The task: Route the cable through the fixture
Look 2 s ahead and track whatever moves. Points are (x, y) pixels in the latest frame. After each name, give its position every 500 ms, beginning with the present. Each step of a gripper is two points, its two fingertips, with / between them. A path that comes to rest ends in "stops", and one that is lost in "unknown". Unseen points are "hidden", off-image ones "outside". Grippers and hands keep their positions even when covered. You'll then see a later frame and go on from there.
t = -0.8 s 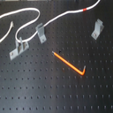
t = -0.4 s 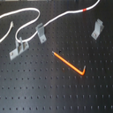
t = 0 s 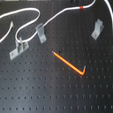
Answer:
white cable with red band: (48, 21) (49, 19) (49, 18) stops
robot gripper: outside outside (93, 10)/(96, 9) (93, 16)/(96, 14) (94, 19)/(96, 17)

